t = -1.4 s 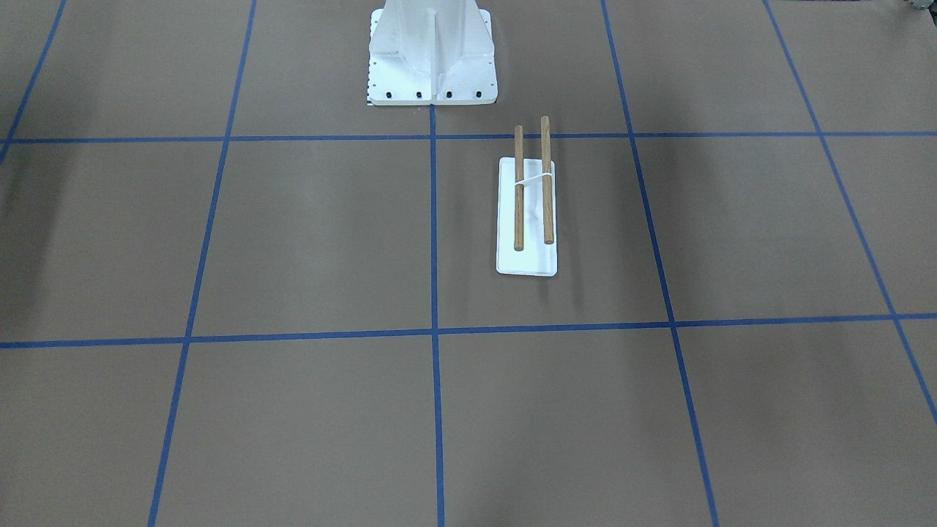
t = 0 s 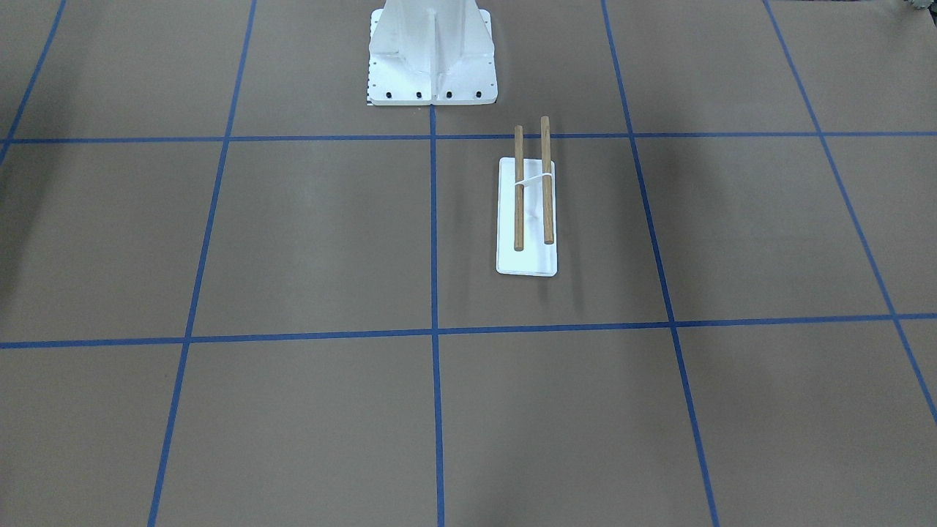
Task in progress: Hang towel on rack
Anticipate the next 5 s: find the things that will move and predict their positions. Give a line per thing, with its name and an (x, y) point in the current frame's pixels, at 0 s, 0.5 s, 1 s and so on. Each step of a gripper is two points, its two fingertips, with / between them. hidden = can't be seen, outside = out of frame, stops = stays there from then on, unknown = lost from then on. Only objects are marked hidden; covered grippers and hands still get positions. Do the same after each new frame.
blue towel: hidden hidden hidden hidden hidden hidden hidden (44, 322) (131, 297) (218, 272) (323, 247)
robot's left gripper: outside outside outside outside outside outside outside outside/(906, 251) (811, 288)/(767, 278) (649, 278)/(609, 280) (538, 259)/(499, 266)
robot's right gripper: outside outside outside outside outside outside outside outside (116, 245)/(113, 246) (237, 225)/(234, 225) (336, 203)/(333, 204)

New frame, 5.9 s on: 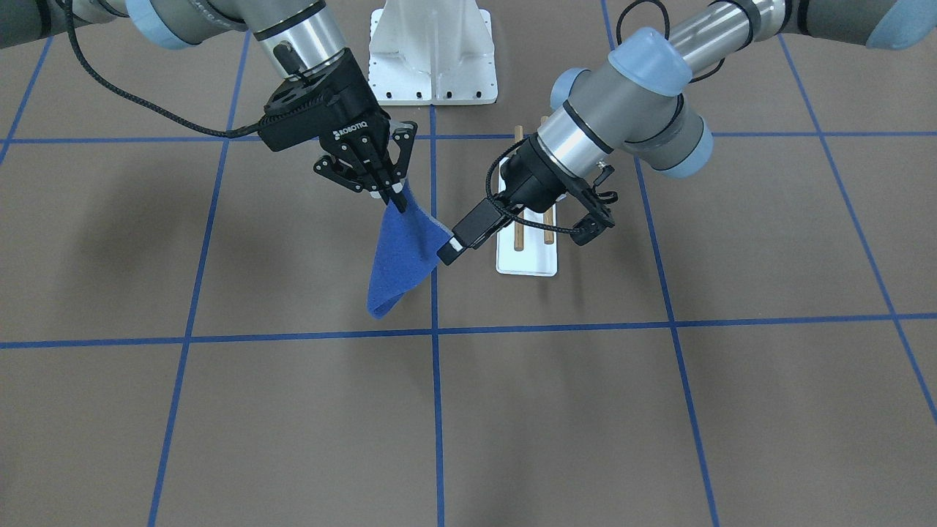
blue towel: (404, 250) (406, 248) (407, 245) (413, 245) (430, 254) (440, 243) (477, 229) (511, 219) (544, 208) (538, 214) (526, 222)
robot's left gripper: (470, 244)/(444, 257) (449, 233)/(427, 243) (434, 237)/(433, 237) (433, 234)/(433, 234) (430, 228)/(430, 229) (451, 208)/(450, 208) (473, 164)/(473, 164) (537, 159)/(537, 158) (600, 184)/(599, 184) (633, 230)/(622, 228) (705, 265)/(666, 256)
robot's right gripper: (402, 212)/(399, 212) (406, 214)/(404, 215) (407, 212)/(404, 213) (405, 212)/(399, 213) (390, 214)/(338, 226) (332, 248)/(272, 252) (243, 286)/(176, 286) (175, 309)/(102, 315) (119, 317)/(42, 326) (69, 315)/outside outside

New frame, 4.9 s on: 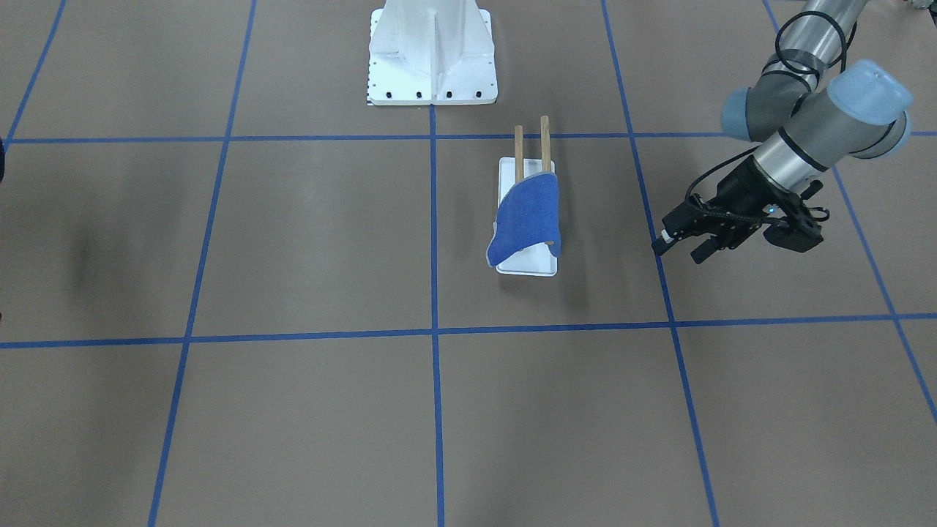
robot's left gripper: (688, 258)/(652, 250) (803, 287)/(752, 275) outside/(891, 268) outside outside stops
robot's right gripper: (1, 322)/outside outside outside outside stops

